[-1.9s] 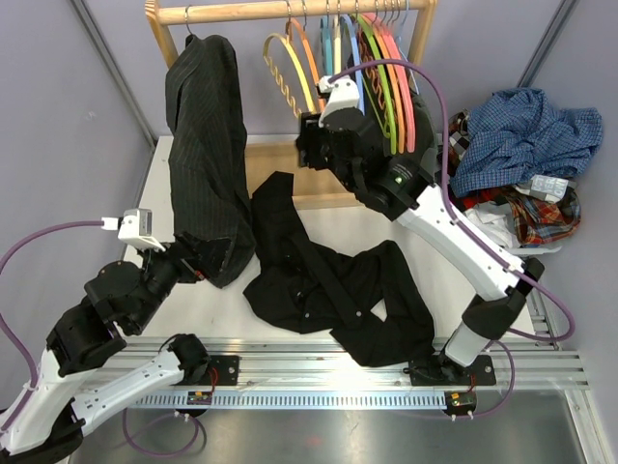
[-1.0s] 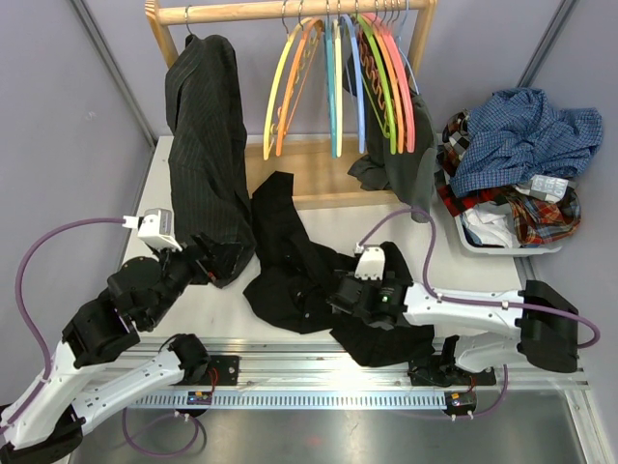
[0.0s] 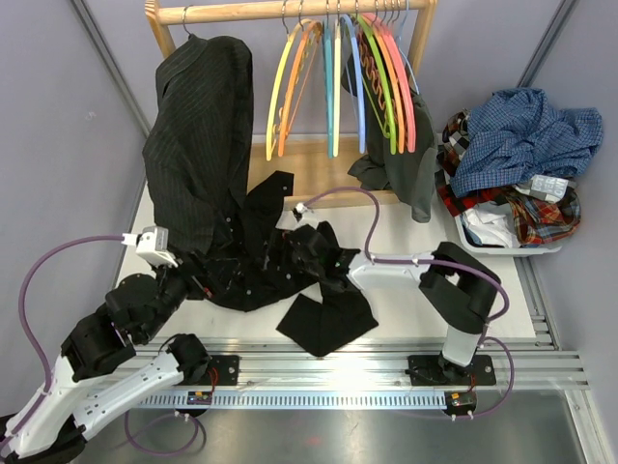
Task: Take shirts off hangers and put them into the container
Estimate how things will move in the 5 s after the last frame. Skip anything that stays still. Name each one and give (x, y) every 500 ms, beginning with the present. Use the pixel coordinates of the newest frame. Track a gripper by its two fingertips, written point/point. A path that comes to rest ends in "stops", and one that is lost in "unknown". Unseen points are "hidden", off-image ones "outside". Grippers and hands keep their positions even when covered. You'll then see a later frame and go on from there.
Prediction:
yellow hanger: (283, 81) (285, 81) (288, 81) (290, 81) (291, 79) (292, 78) stops
plain black shirt: (288, 270) (288, 267) (297, 267) (337, 268) (406, 261) (476, 255) (511, 185) (528, 117) (532, 114) (528, 137) (532, 144)
robot's left gripper: (207, 262)/(236, 260) (211, 264)/(240, 261) (213, 265)/(242, 263) (217, 267)/(246, 265) (234, 263)/(263, 263) (245, 257)/(275, 258) (247, 251)/(276, 253) (249, 247)/(279, 249) (249, 248)/(279, 250) (251, 252)/(280, 253) (244, 254)/(271, 256)
robot's right gripper: (257, 259)/(284, 260) (254, 258)/(284, 255) (286, 253)/(286, 253) (355, 266)/(355, 266) (444, 229)/(444, 230) (541, 228)/(541, 229) (539, 138)/(540, 139) outside outside (519, 143)/(519, 143) (517, 110)/(539, 137)

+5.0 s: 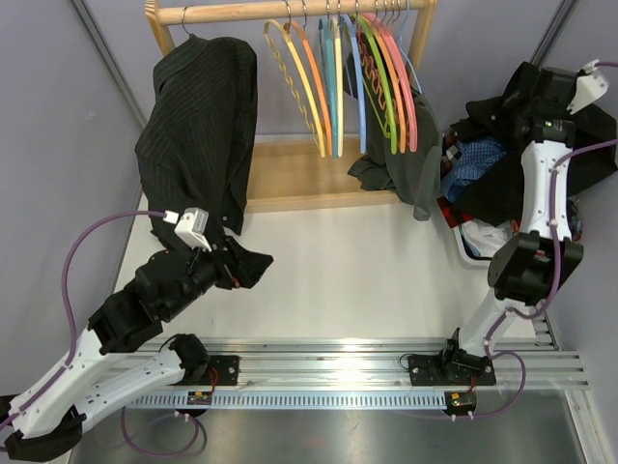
dark pinstriped shirt: (196, 153) (196, 153) (196, 153) (196, 153) (196, 153) (196, 153) (207, 150) (232, 147) (250, 154) (246, 164) (246, 164)
purple hanger: (201, 85) (201, 85) (201, 85) (201, 85) hidden hidden hidden hidden (253, 79) stops
robot's left gripper: (243, 254)/(271, 256) (231, 250)/(258, 254) (218, 248)/(245, 253) (172, 174)/(172, 174) (196, 69)/(196, 69) (172, 65)/(172, 65) (163, 65)/(163, 65) (233, 67)/(233, 67) (259, 76)/(259, 76) (180, 113)/(223, 113) (158, 187)/(201, 185)
robot's right gripper: (520, 105)/(543, 133) (468, 89)/(507, 100) (295, 168)/(326, 138) (237, 223)/(267, 192) (272, 273)/(301, 247) (280, 276)/(310, 251) (278, 278)/(307, 254) (278, 278)/(307, 254) (282, 277)/(311, 251) (247, 195)/(284, 163) (237, 147)/(278, 123)

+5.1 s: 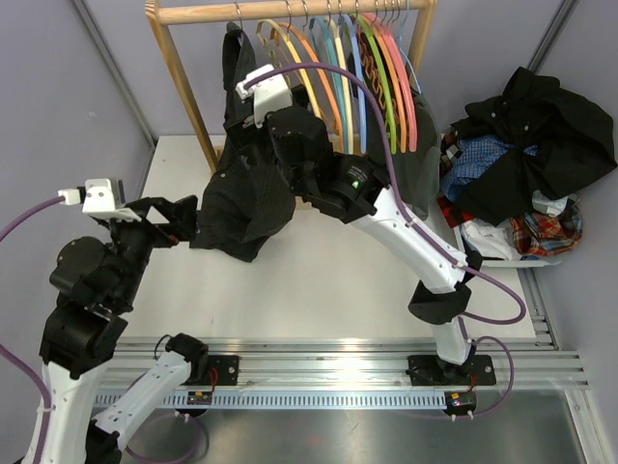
dark pinstriped shirt: (246, 164) (247, 164) (247, 164) (248, 162) (246, 153) (254, 160) (283, 213) (292, 254) (290, 268) (286, 262) (280, 251)
purple hanger: (251, 79) (251, 79) (251, 79) (250, 79) (243, 73) (240, 90) (263, 156) (270, 217) (267, 244) (265, 234) (259, 216)
robot's left gripper: (152, 198)/(194, 195) (153, 213)/(193, 210) (155, 219)/(195, 215) (162, 222)/(201, 218) (164, 224)/(202, 221) (165, 226)/(202, 223) (176, 220)/(211, 220) (205, 205)/(235, 211) (247, 198)/(272, 203) (269, 193)/(274, 193) (270, 189)/(272, 189)
robot's right gripper: (245, 135)/(287, 113) (252, 133)/(290, 116) (261, 142)/(278, 134) (273, 123)/(278, 121) (268, 115)/(272, 113) (267, 93)/(271, 90) (311, 175)/(315, 172) (316, 261)/(319, 258) (314, 265)/(317, 262) (319, 264)/(322, 261) (311, 270)/(327, 254)

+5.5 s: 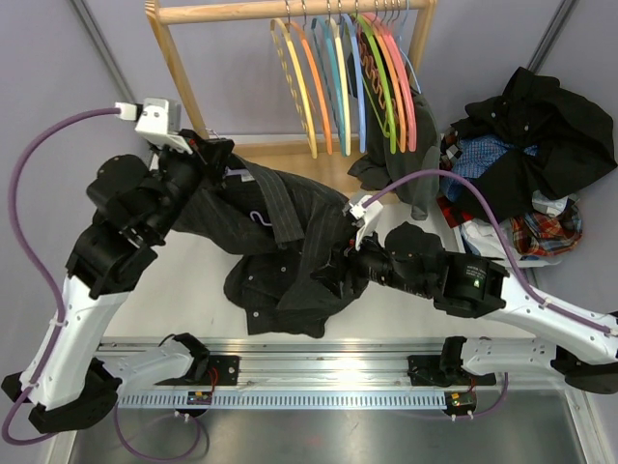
dark pinstriped shirt: (272, 240) (285, 257) (317, 271) (333, 273) (320, 283) (315, 288) stops
purple hanger: (253, 197) (246, 222) (250, 246) (249, 253) (230, 271) (218, 275) (223, 259) (259, 236) (292, 229) (295, 225) (299, 220)
robot's left gripper: (227, 140)/(229, 140) (212, 187)/(213, 187) (196, 208)/(197, 208) (199, 213)/(200, 213) (248, 204)/(248, 204) (199, 207)/(199, 207) (239, 204)/(239, 204) (257, 174)/(257, 174) (280, 165)/(280, 165) (279, 165)/(279, 165) (258, 159)/(284, 158)
robot's right gripper: (311, 273)/(329, 256) (331, 264)/(331, 264) (417, 230)/(417, 230) (390, 228)/(390, 228) (317, 272)/(319, 271) (318, 257)/(353, 240) (296, 264)/(327, 241) (278, 261)/(307, 236) (264, 261)/(300, 238) (298, 242)/(305, 239) (311, 240)/(316, 238)

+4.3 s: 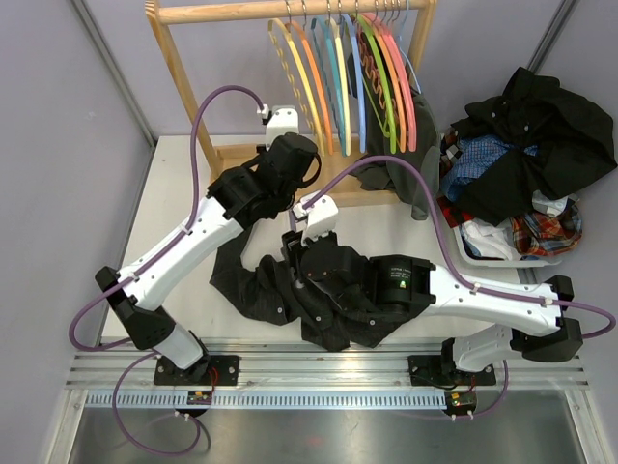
dark pinstriped shirt: (317, 288) (317, 288) (317, 288) (317, 288) (317, 288) (317, 288) (317, 288) (316, 288) (311, 288) (278, 288) (260, 288)
purple hanger: (294, 227) (297, 222) (305, 219) (295, 154) (279, 72) (277, 68) stops
robot's left gripper: (285, 167)/(285, 167) (274, 162)/(277, 162) (230, 157)/(274, 152) (183, 202)/(223, 195) (187, 232)/(224, 226) (194, 237)/(231, 233) (195, 238)/(232, 233) (194, 240)/(231, 235) (197, 250)/(233, 245) (200, 254)/(235, 249) (189, 260)/(222, 255)
robot's right gripper: (283, 249)/(303, 240) (303, 240)/(309, 238) (319, 236)/(324, 234) (309, 197)/(315, 194) (286, 99)/(291, 99) (277, 80)/(283, 79) (285, 80)/(290, 80) (247, 198)/(286, 181) (327, 290)/(362, 282) (270, 311)/(300, 304) (228, 297)/(258, 286)

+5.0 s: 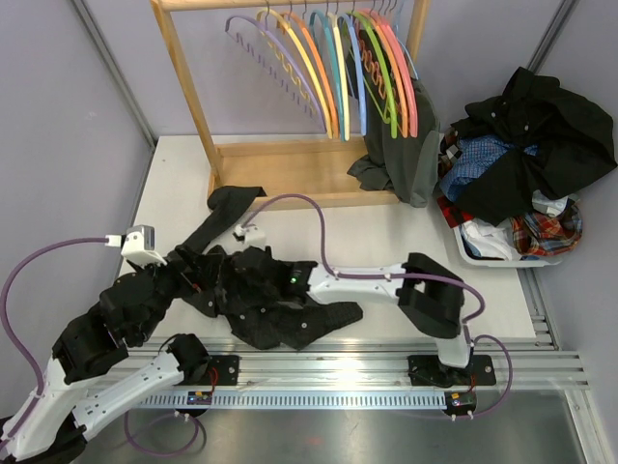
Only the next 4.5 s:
plain black shirt: (533, 143) (533, 143) (533, 143) (533, 143) (533, 143) (533, 143) (533, 143) (528, 148) (523, 154) (521, 155)
dark pinstriped shirt: (259, 288) (259, 282) (306, 277) (358, 271) (423, 226) (489, 180) (535, 111) (529, 93) (516, 119) (515, 117)
robot's left gripper: (188, 260)/(220, 255) (185, 260)/(218, 255) (189, 260)/(222, 255) (202, 258)/(235, 254) (212, 251)/(247, 248) (219, 248)/(253, 246) (219, 246)/(253, 244) (218, 245)/(252, 243) (221, 247)/(255, 245) (211, 247)/(244, 247)
robot's right gripper: (220, 290)/(250, 280) (236, 289)/(266, 278) (308, 266)/(309, 266) (380, 255)/(381, 256) (493, 234)/(494, 235) (576, 180)/(577, 181) outside outside (545, 159)/(545, 160) (540, 107)/(562, 140)

